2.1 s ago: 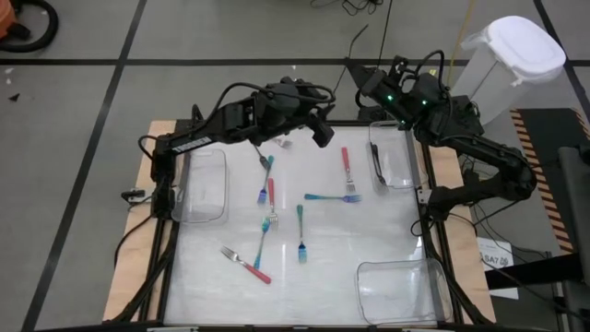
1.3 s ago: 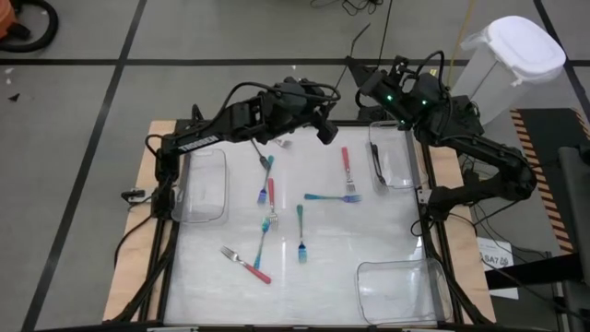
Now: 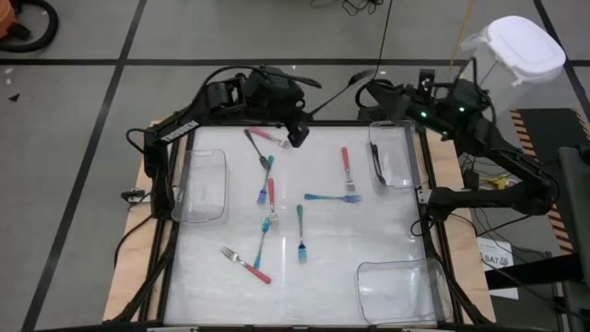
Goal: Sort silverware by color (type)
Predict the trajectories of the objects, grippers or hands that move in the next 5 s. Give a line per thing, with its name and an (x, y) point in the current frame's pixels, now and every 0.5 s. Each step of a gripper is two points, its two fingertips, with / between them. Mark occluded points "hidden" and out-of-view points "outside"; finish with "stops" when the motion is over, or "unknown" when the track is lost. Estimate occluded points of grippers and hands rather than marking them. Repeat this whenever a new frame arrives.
black fork: (340, 92) (319, 136) (318, 149) (317, 152) (318, 153) (324, 142) (340, 98) (352, 60) (345, 42) (338, 24) (333, 24)
robot's left gripper: (311, 118)/(311, 118) (287, 150)/(287, 150) (284, 162)/(284, 162) (284, 165)/(284, 165) (285, 164)/(285, 165) (289, 148)/(293, 155) (294, 96)/(299, 105) (302, 56)/(306, 64) (325, 46)/(329, 55) (335, 44)/(339, 54) (333, 35)/(338, 45)
robot's right gripper: (367, 87)/(370, 85) (362, 119)/(365, 113) (353, 139)/(355, 132) (347, 151)/(348, 144) (345, 146)/(345, 145) (353, 137)/(353, 137) (374, 112)/(374, 112) (392, 75)/(392, 75) (392, 50)/(392, 50) (364, 50)/(364, 50) (356, 51)/(356, 51)

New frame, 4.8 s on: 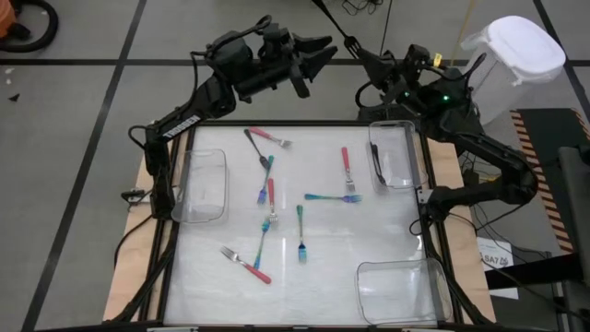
black fork: (335, 23) (330, 26) (328, 26) (330, 26) (329, 26) (330, 26) (331, 32) (339, 56) (346, 81) (347, 93) (346, 98)
robot's left gripper: (332, 38)/(337, 48) (340, 37)/(345, 47) (340, 37)/(343, 43) (342, 44)/(344, 49) (349, 51)/(351, 56) (350, 52)/(351, 52) (350, 56)/(350, 56) (350, 75)/(350, 75) (344, 111)/(344, 111) (342, 124)/(342, 124) (340, 128)/(340, 128)
robot's right gripper: (359, 50)/(359, 50) (354, 51)/(354, 51) (353, 51)/(353, 51) (354, 50)/(354, 50) (353, 51)/(353, 51) (353, 51)/(353, 51) (354, 55)/(353, 52) (363, 65)/(363, 61) (367, 68)/(367, 63) (358, 71)/(360, 64) (347, 79)/(347, 74)

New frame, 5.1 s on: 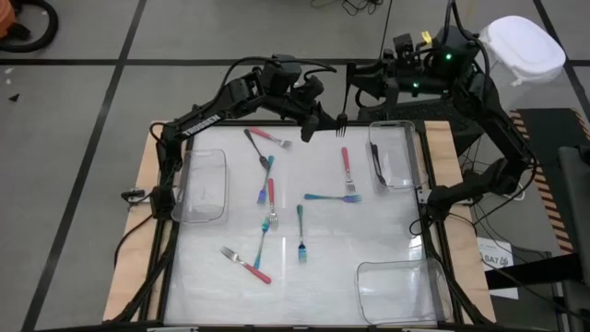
black fork: (346, 99) (351, 98) (357, 98) (368, 107) (381, 123) (386, 138) (387, 151) (385, 156) (389, 161) stops
robot's right gripper: (347, 78)/(347, 74) (347, 72)/(347, 72) (357, 69)/(357, 69) (368, 77)/(368, 77) (376, 99)/(376, 99) (375, 115)/(375, 115) (380, 127)/(380, 127) (379, 128)/(379, 128) (383, 136)/(383, 136) (384, 137)/(385, 137) (382, 141)/(383, 141)

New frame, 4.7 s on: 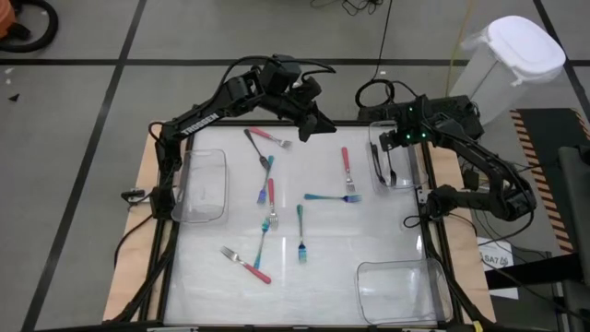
robot's left gripper: (334, 126)/(335, 131) (334, 125)/(335, 130) (334, 125)/(335, 130) (305, 122)/(311, 126) (269, 117)/(276, 120) (266, 121)/(274, 123) (274, 135)/(281, 136) (278, 140)/(285, 141) (256, 108)/(261, 110) (233, 123)/(237, 127) (243, 142)/(248, 143)
robot's right gripper: (383, 139)/(384, 138) (381, 142)/(382, 142) (382, 143)/(386, 142) (379, 137)/(385, 137) (372, 144)/(377, 143) (367, 149)/(372, 147) (365, 162)/(367, 157) (365, 166)/(367, 161) (365, 162)/(367, 156) (365, 149)/(369, 146) (367, 143)/(371, 141)

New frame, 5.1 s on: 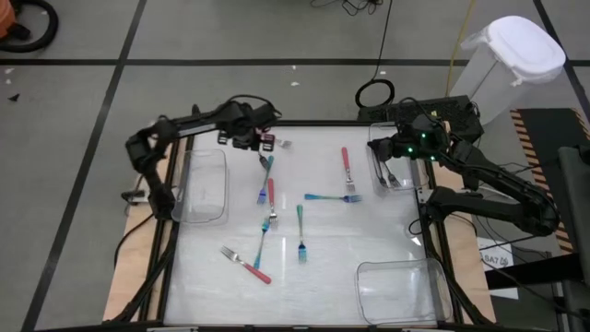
black fork: (257, 149) (257, 149) (257, 149) (258, 149) (258, 150) (258, 147) (264, 139) (279, 137) (281, 149) (282, 145) (292, 127)
robot's left gripper: (247, 146)/(252, 147) (255, 149)/(263, 148) (256, 154)/(264, 153) (255, 153)/(259, 152) (256, 156)/(259, 156) (255, 150)/(256, 150) (264, 133)/(265, 133) (273, 143)/(273, 143) (275, 152)/(275, 152) (275, 150)/(275, 150) (293, 133)/(293, 133)
robot's right gripper: (367, 143)/(371, 141) (366, 144)/(370, 142) (365, 151)/(369, 148) (365, 163)/(367, 159) (365, 166)/(367, 161) (363, 157)/(365, 154) (355, 138)/(358, 136) (339, 118)/(339, 119) (329, 120)/(333, 122) (313, 127)/(317, 128) (308, 116)/(311, 113)

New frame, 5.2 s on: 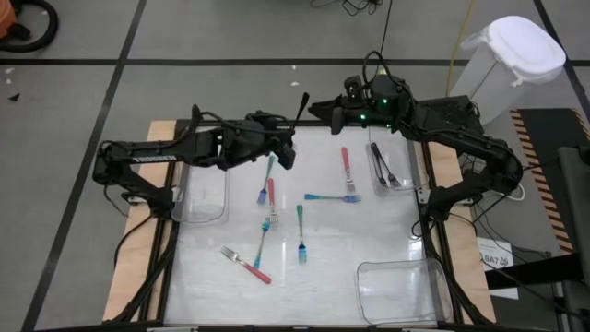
black fork: (296, 121) (299, 122) (298, 119) (295, 117) (293, 115) (293, 115) (294, 115) (295, 114) (300, 114) (329, 118) (354, 122)
robot's left gripper: (294, 131)/(294, 131) (297, 129)/(298, 129) (295, 124)/(296, 124) (295, 123)/(295, 123) (291, 120)/(291, 121) (291, 121)/(291, 121) (291, 121)/(291, 121) (292, 122)/(293, 123) (288, 122)/(296, 130) (263, 109)/(272, 116) (261, 101)/(270, 105)
robot's right gripper: (308, 109)/(311, 106) (307, 101)/(311, 95) (307, 99)/(309, 96) (302, 97)/(305, 94) (302, 95)/(303, 93) (301, 95)/(303, 92) (300, 93)/(302, 91) (302, 90)/(303, 90) (306, 88)/(306, 87) (333, 90)/(333, 90) (366, 94)/(366, 94)

